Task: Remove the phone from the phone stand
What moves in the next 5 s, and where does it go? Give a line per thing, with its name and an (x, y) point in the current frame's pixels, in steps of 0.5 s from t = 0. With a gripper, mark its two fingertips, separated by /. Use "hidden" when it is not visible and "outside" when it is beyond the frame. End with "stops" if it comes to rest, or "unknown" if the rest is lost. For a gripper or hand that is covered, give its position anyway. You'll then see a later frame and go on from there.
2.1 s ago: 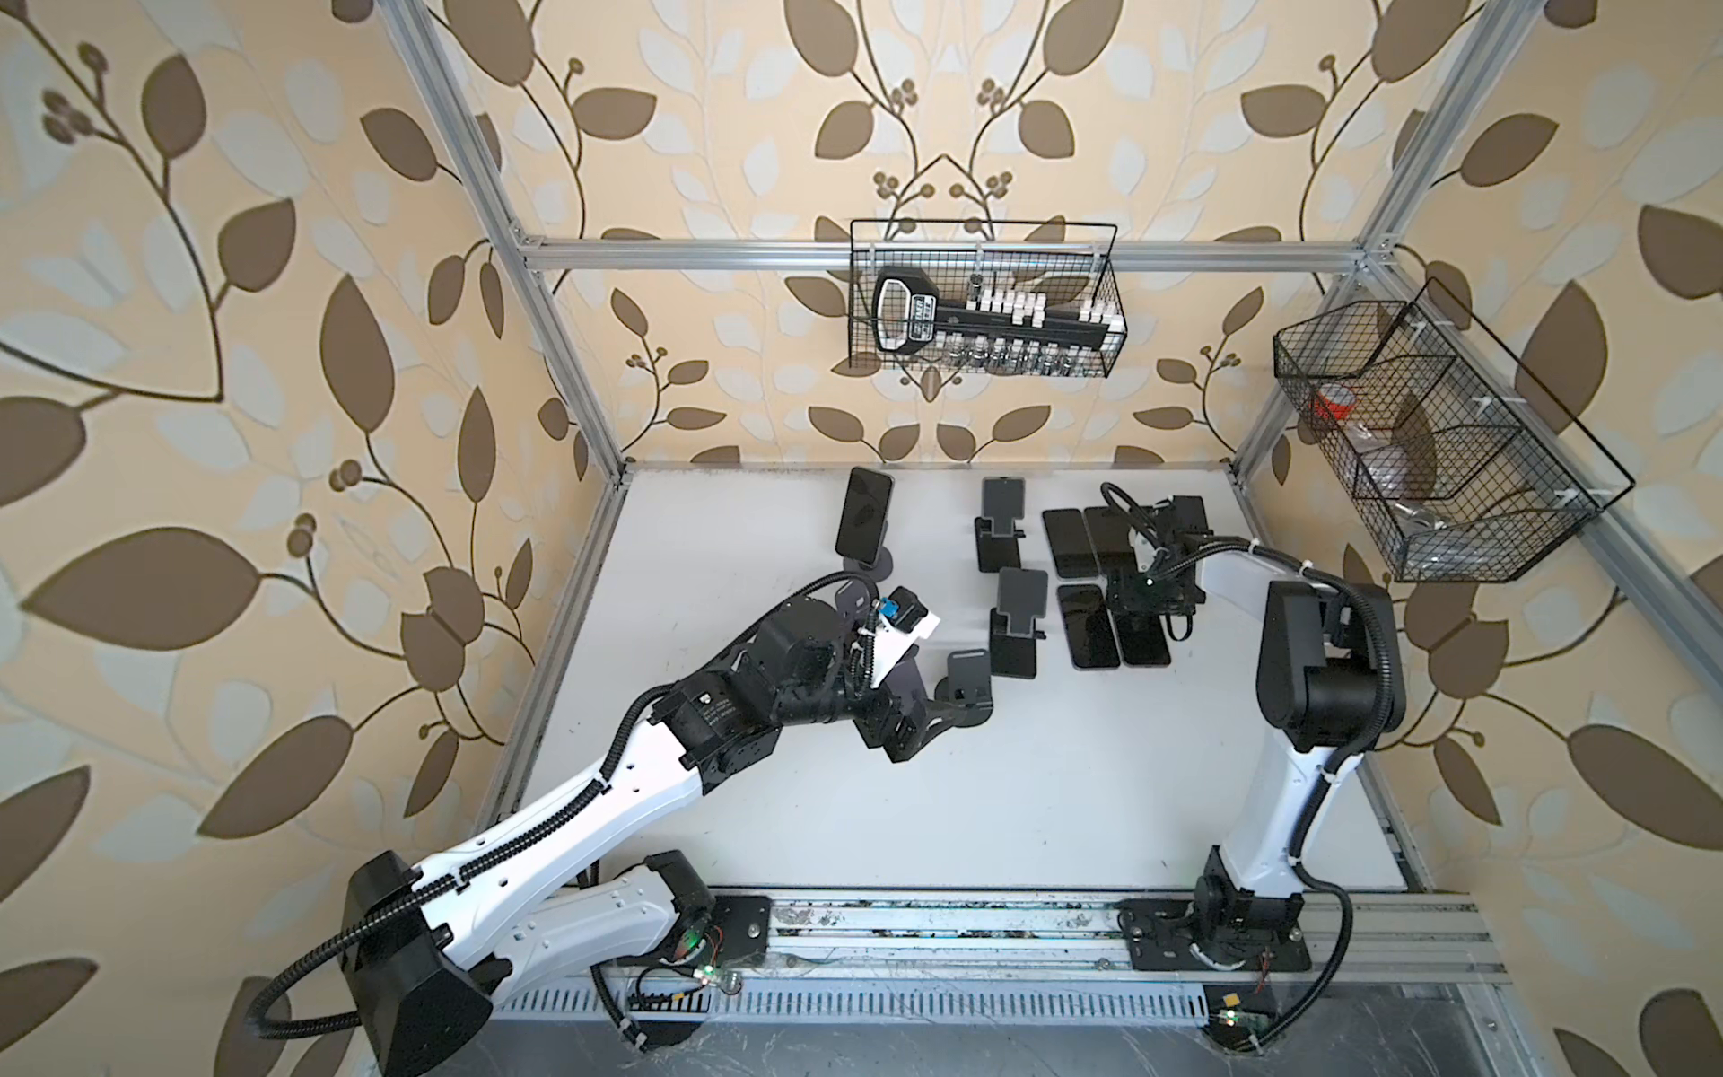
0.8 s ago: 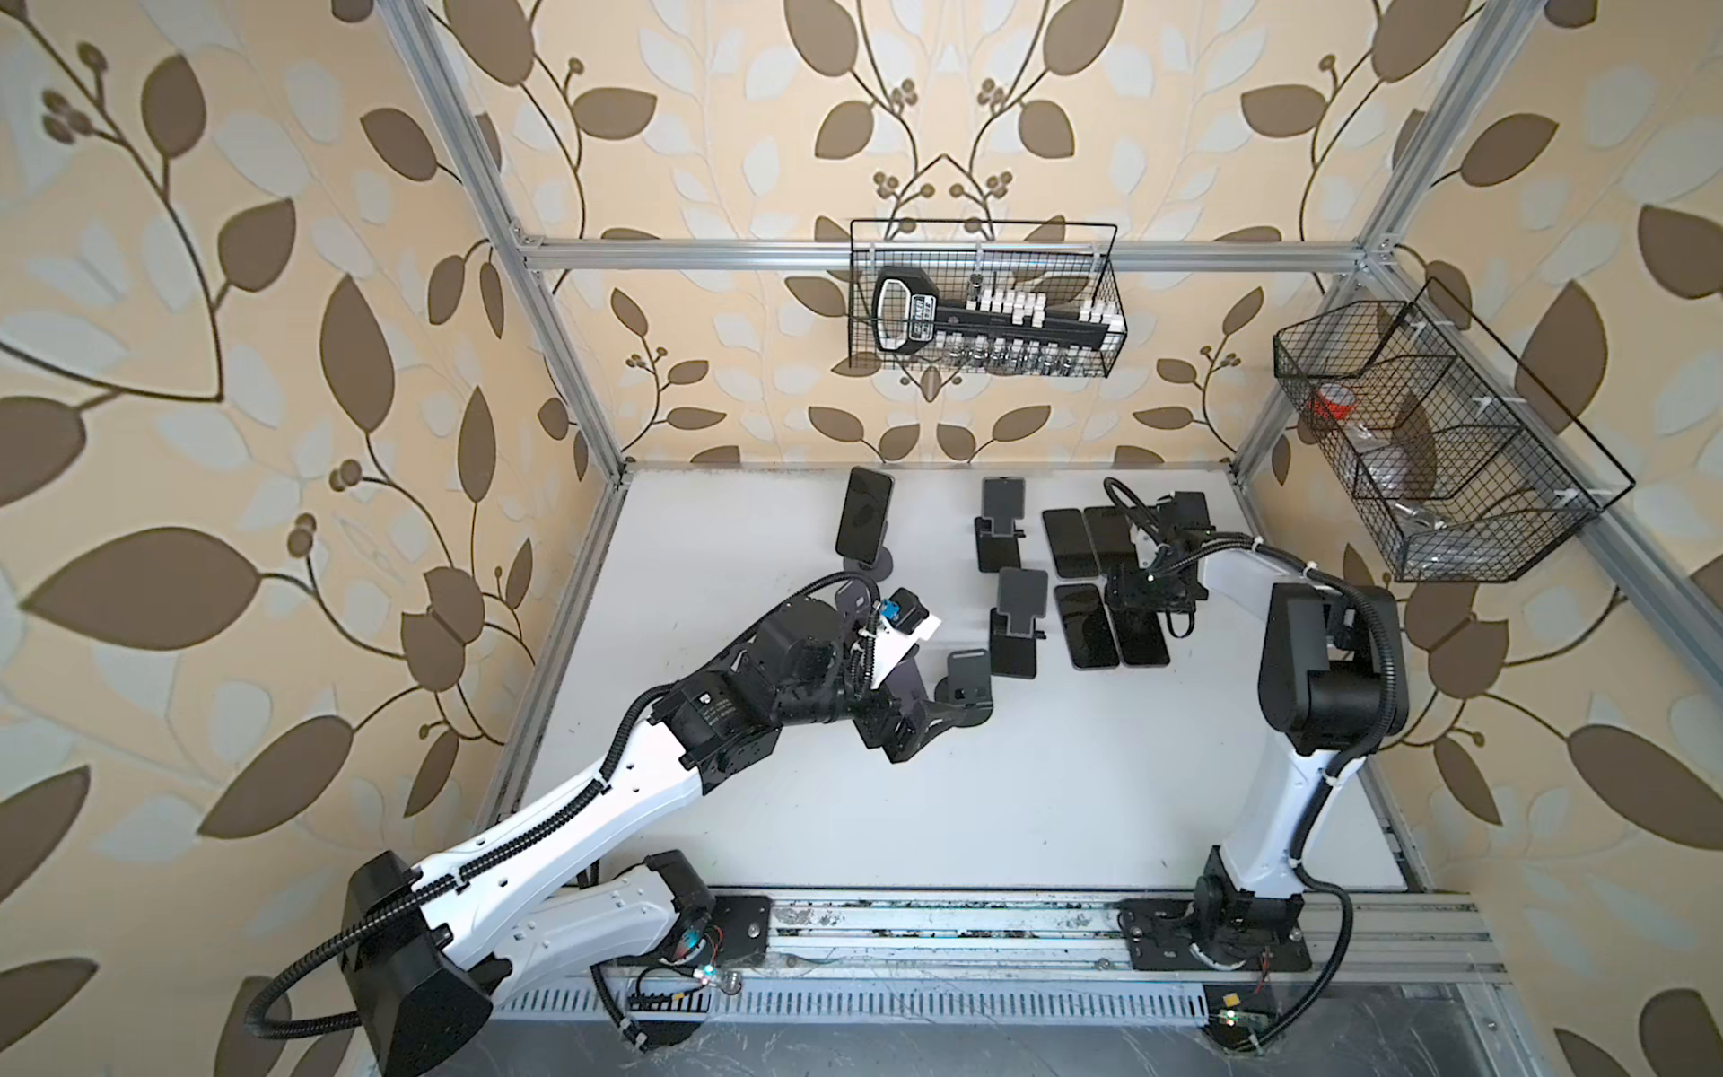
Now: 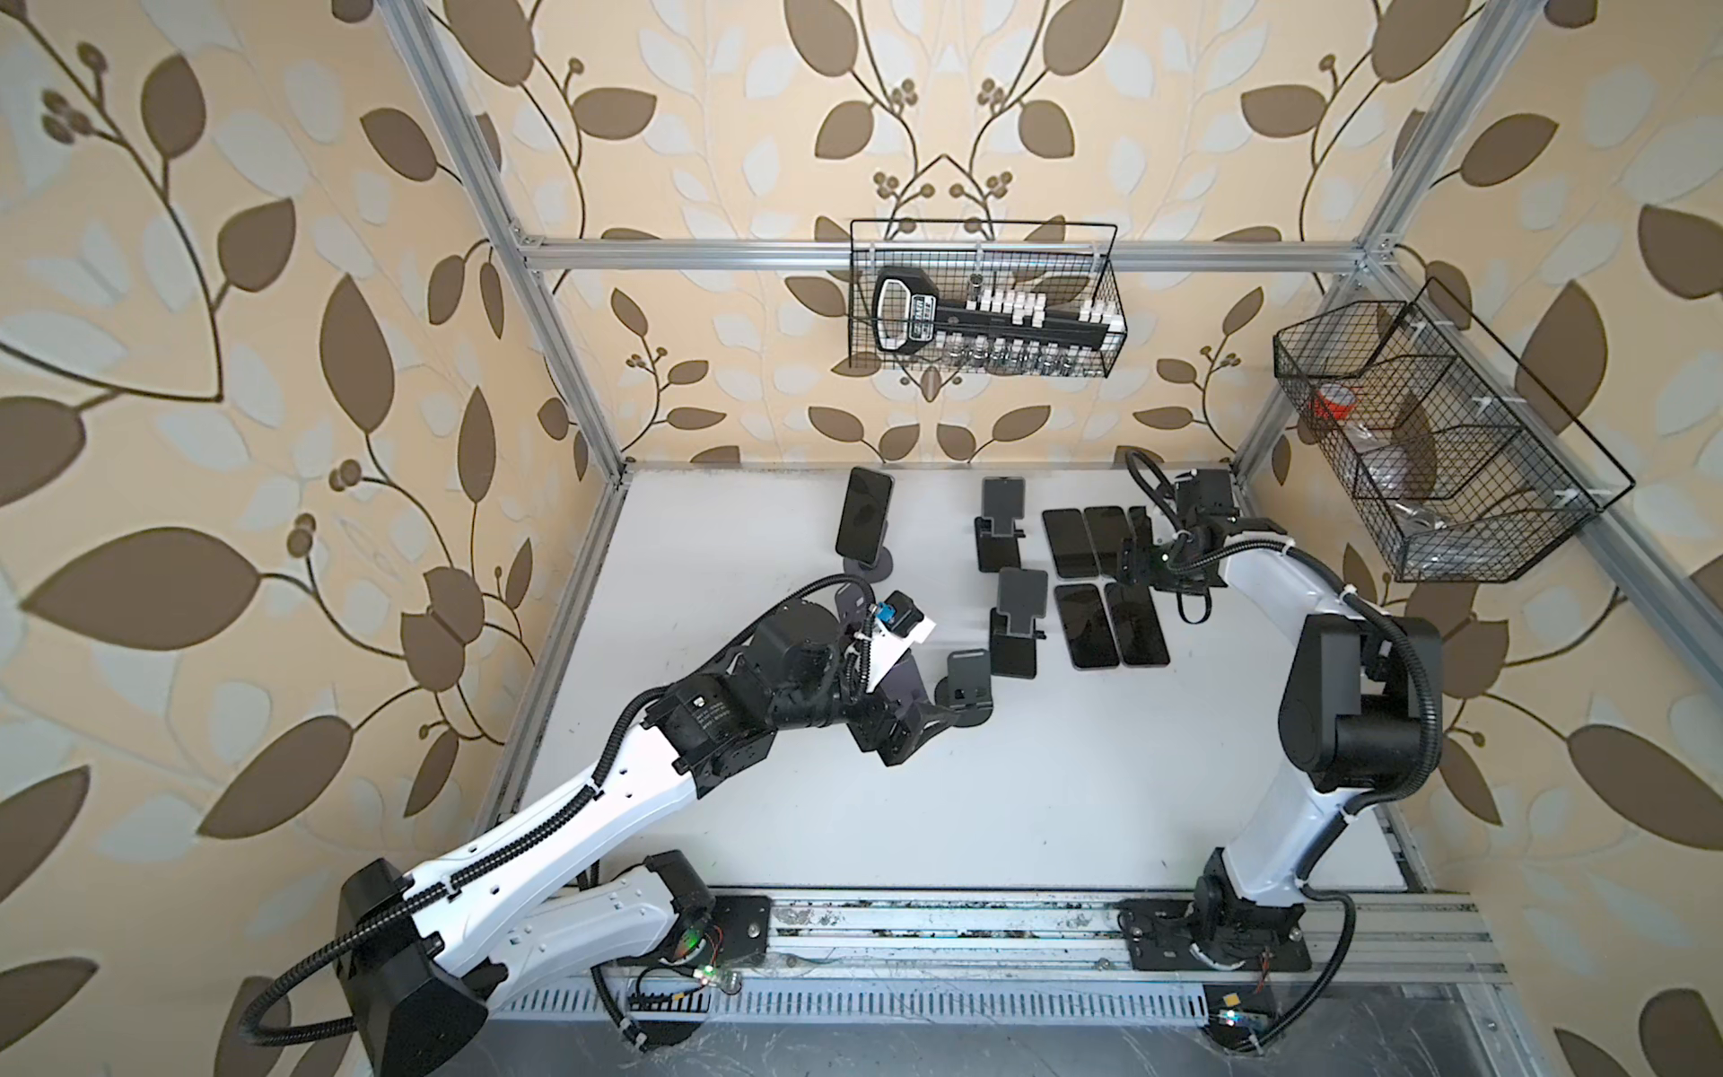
robot's left gripper: (910, 657)/(954, 717) (877, 645)/(929, 703) (819, 650)/(881, 701) (752, 650)/(824, 691) (748, 632)/(821, 665) (787, 604)/(856, 634) (825, 561)/(891, 588) (828, 517)/(891, 537) (834, 507)/(893, 524) (846, 492)/(903, 509) (852, 486)/(906, 504)
robot's right gripper: (1113, 572)/(1161, 579) (1079, 537)/(1127, 546) (982, 519)/(1024, 526) (904, 496)/(947, 501) (881, 490)/(928, 493) (921, 480)/(970, 477) (979, 530)/(1029, 520) (953, 570)/(1010, 552) (951, 600)/(1007, 582) stops

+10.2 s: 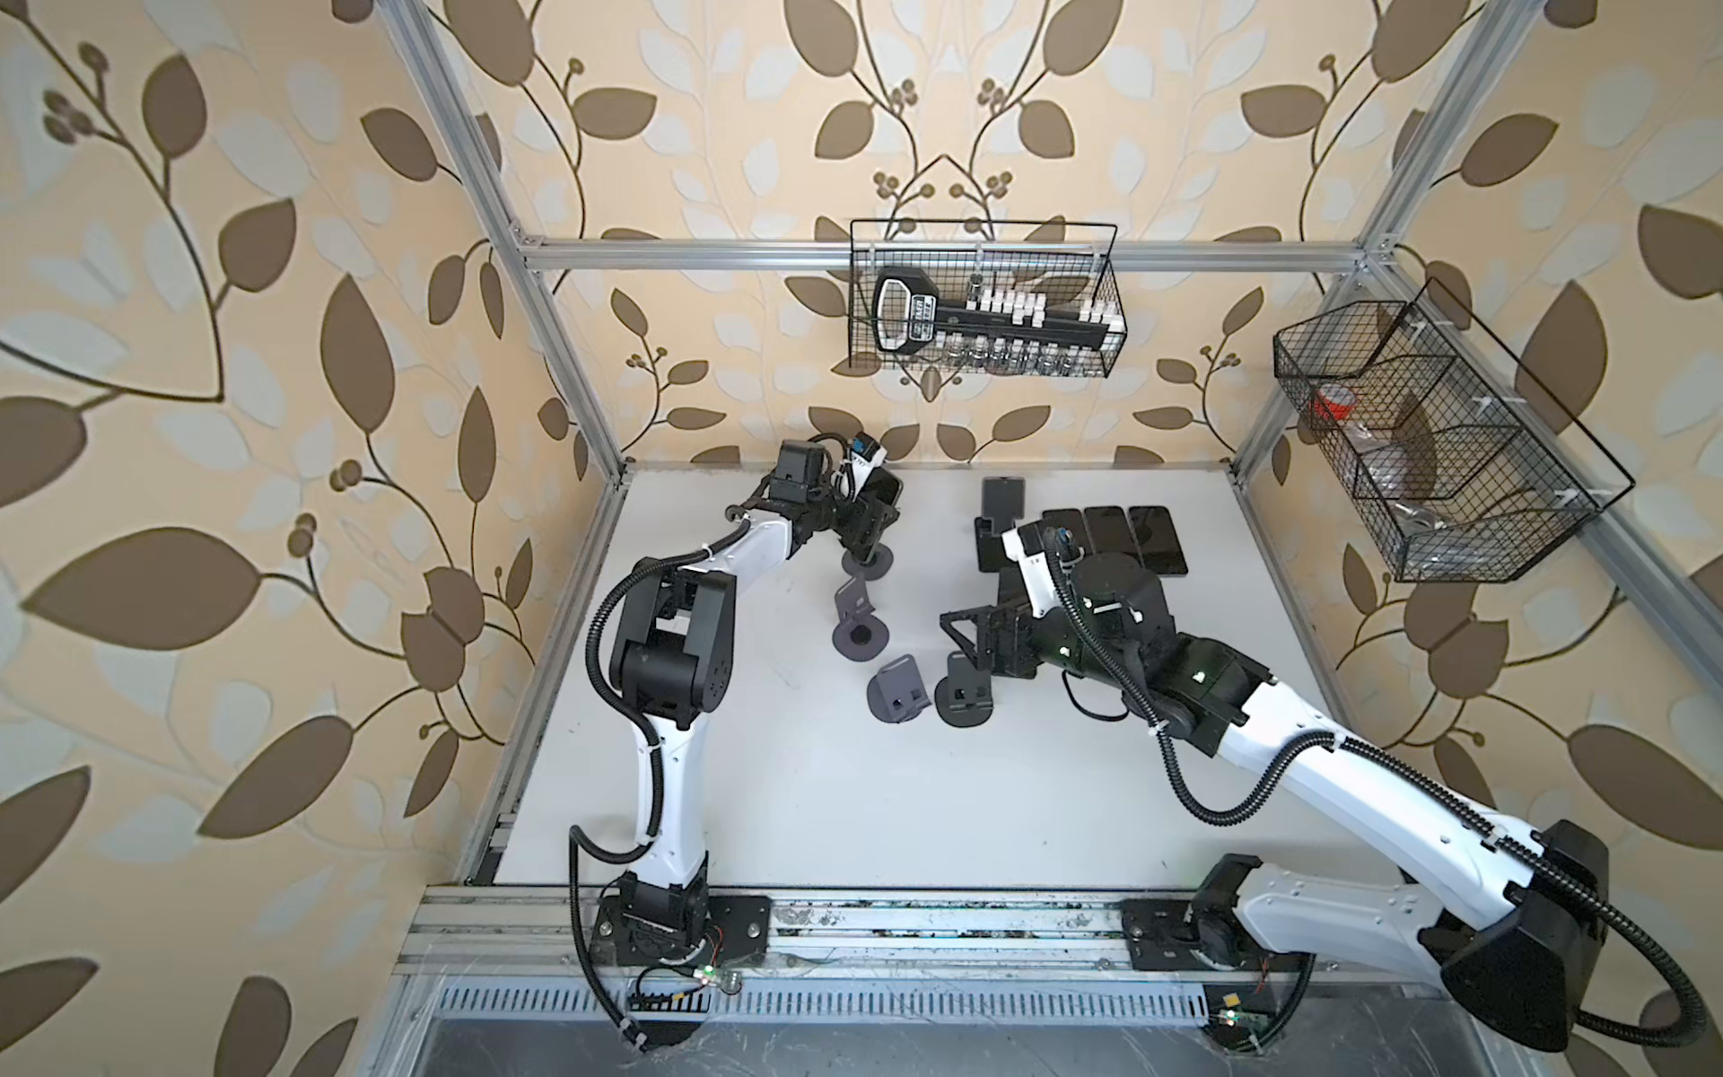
black smartphone: (870, 512) (868, 498) (864, 487) (855, 465) (870, 480) (909, 533) (933, 578) (925, 603) (875, 652) (812, 711) (776, 705)
robot's left gripper: (868, 493)/(899, 513) (868, 477)/(899, 498) (863, 470)/(897, 490) (854, 441)/(892, 460) (862, 460)/(904, 479) (908, 522)/(954, 546) (927, 564)/(975, 590) (920, 587)/(970, 612) (847, 628)/(900, 651) (791, 672)/(845, 693) (751, 672)/(805, 681)
robot's right gripper: (942, 621)/(998, 601) (942, 621)/(997, 601) (936, 623)/(990, 604) (932, 614)/(987, 595) (959, 597)/(1015, 578) (1026, 594)/(1090, 595) (1084, 617)/(1157, 628) (1091, 624)/(1166, 639) (1085, 624)/(1159, 638) (1057, 618)/(1126, 630) (1033, 609)/(1098, 618)

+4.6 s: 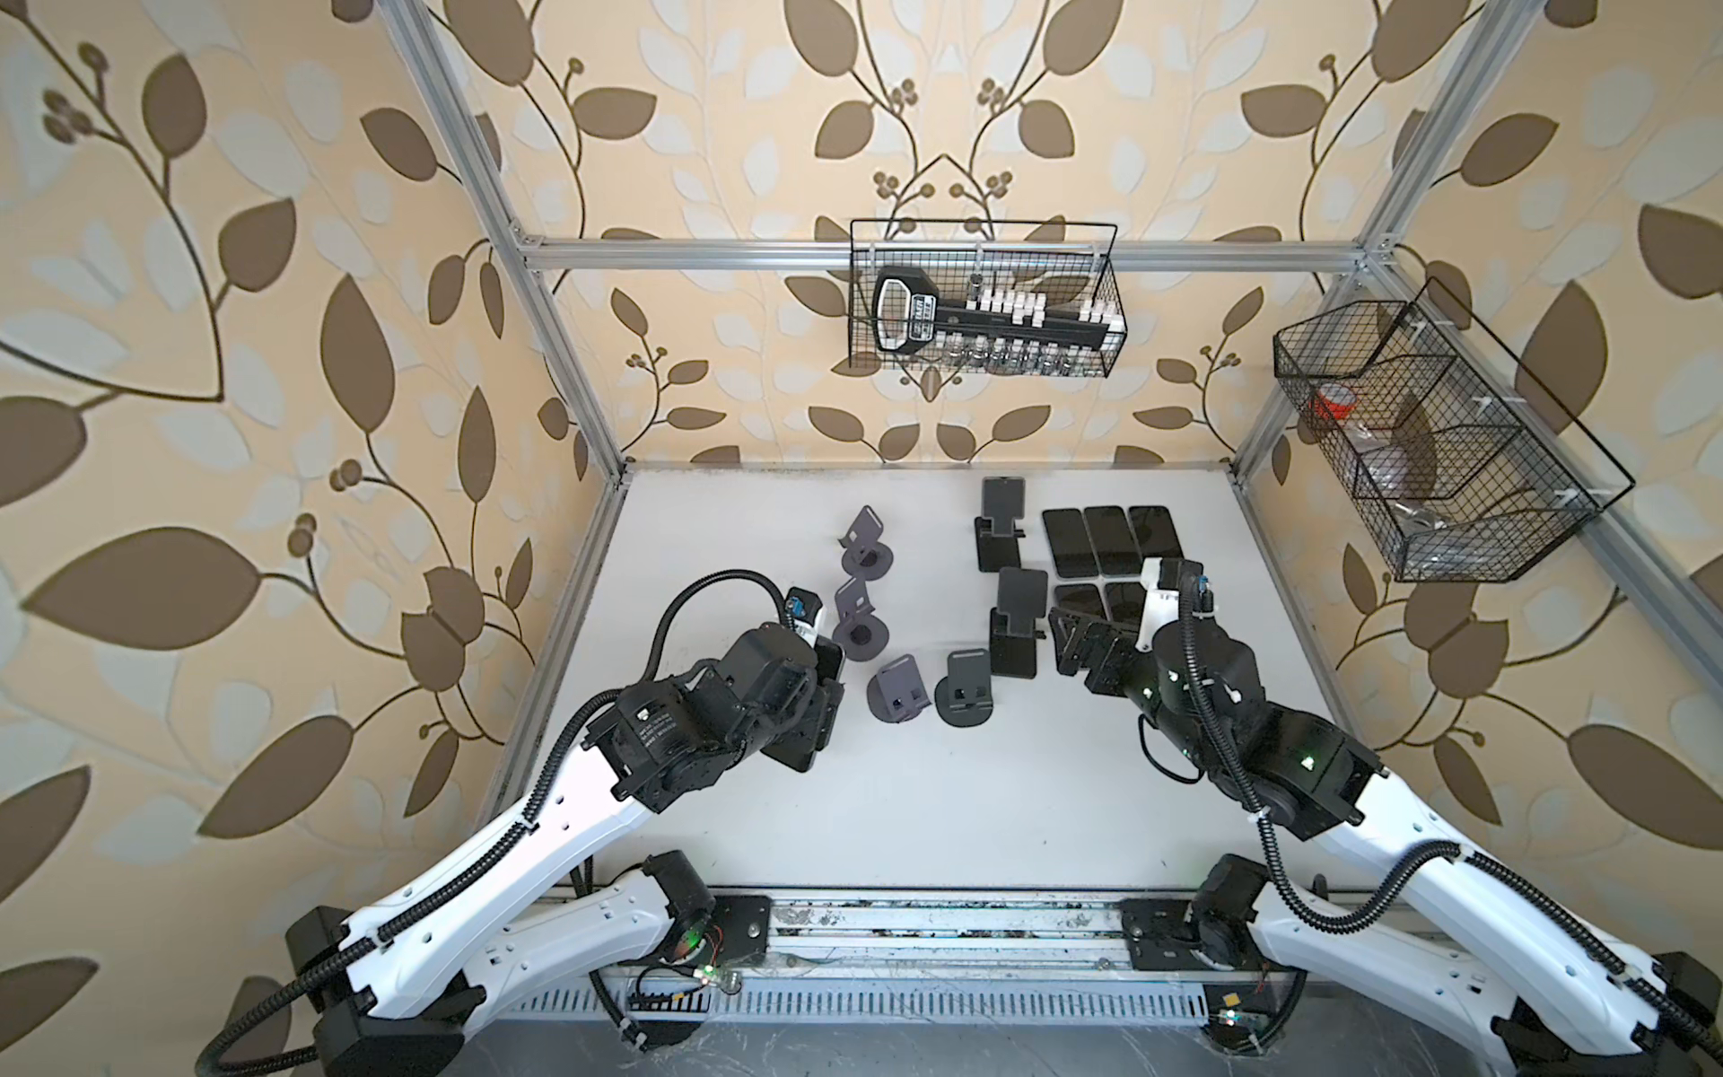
black smartphone: (802, 716) (770, 703) (754, 700) stops
robot's left gripper: (782, 674)/(836, 693) (749, 671)/(802, 679) (737, 676)/(788, 681) stops
robot's right gripper: (1052, 615)/(1120, 627) (1023, 610)/(1089, 618) (969, 627)/(1031, 614) (908, 656)/(967, 631) (888, 652)/(948, 625) (890, 657)/(951, 630) stops

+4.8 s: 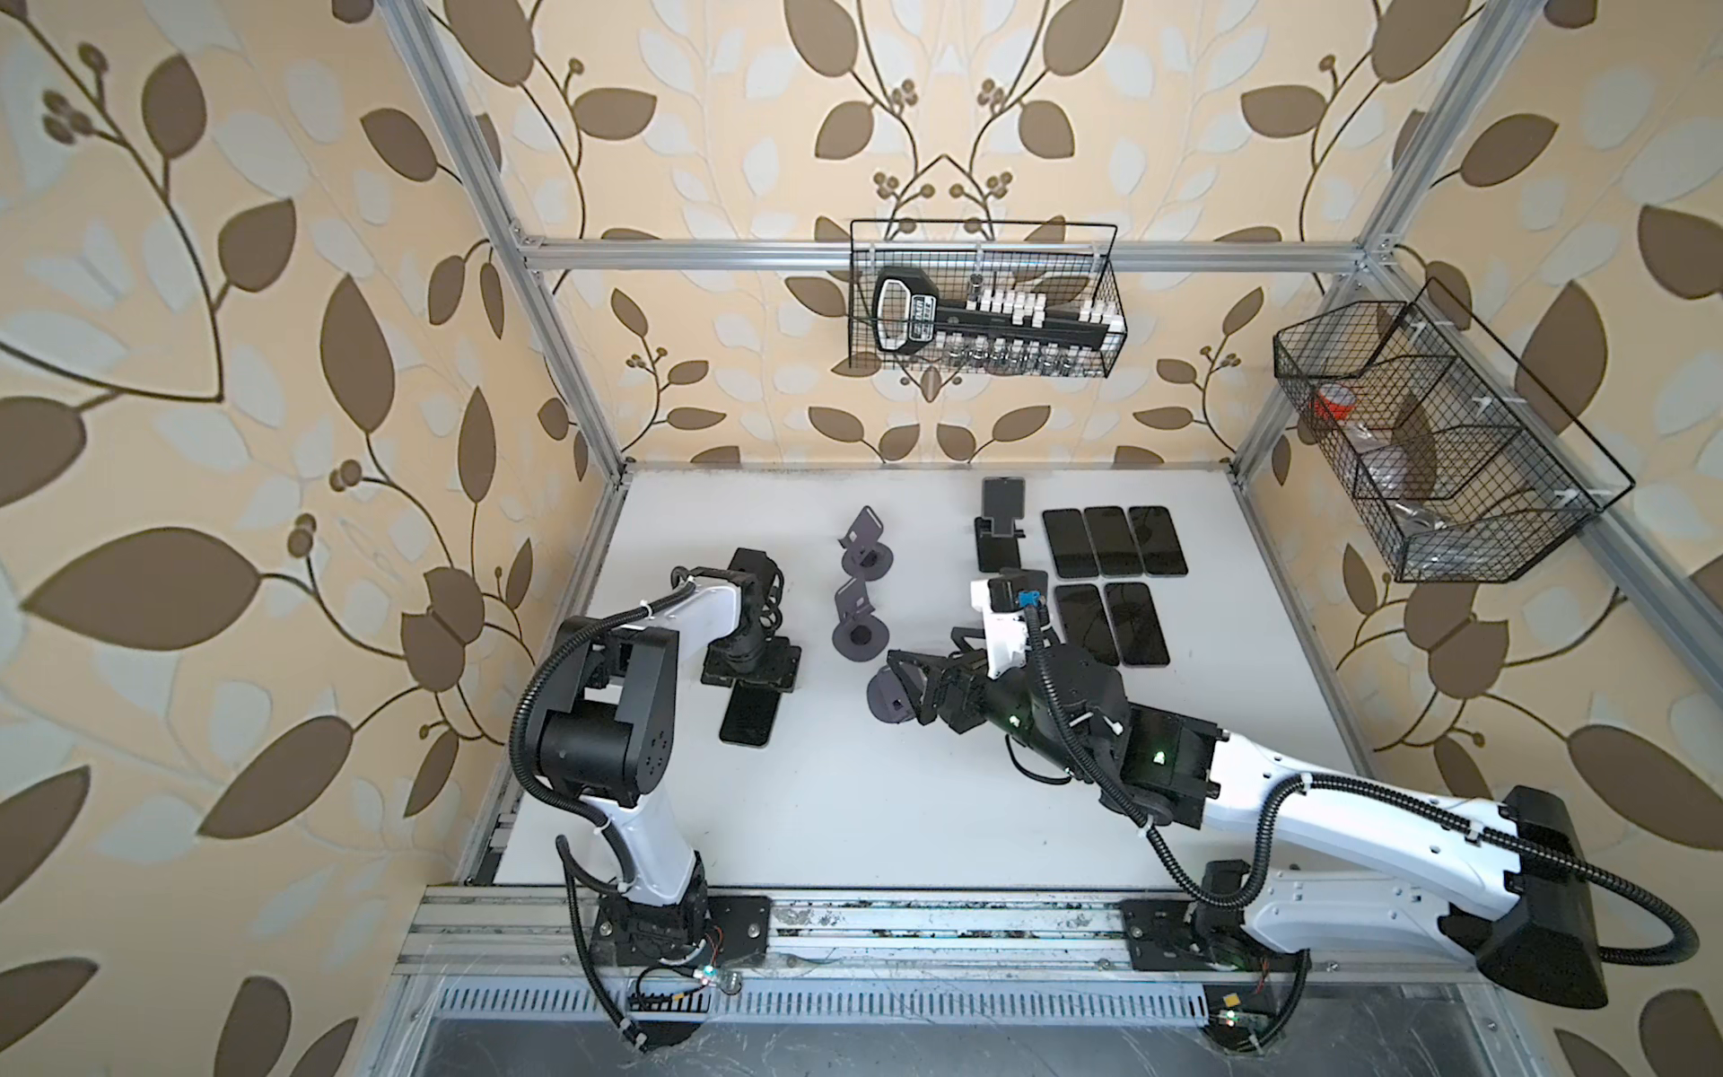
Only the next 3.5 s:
robot's left gripper: (734, 684)/(789, 689) (729, 659)/(785, 664) (697, 599)/(761, 596) (693, 591)/(758, 592) (691, 611)/(755, 609) (708, 644)/(771, 647) (705, 627)/(770, 628) (692, 634)/(757, 628)
robot's right gripper: (890, 656)/(950, 636) (897, 654)/(959, 628) (1111, 524)/(1184, 537) (1153, 600)/(1223, 618) (1136, 602)/(1208, 608) (1119, 625)/(1187, 624) (1130, 607)/(1198, 614) (1129, 610)/(1197, 617)

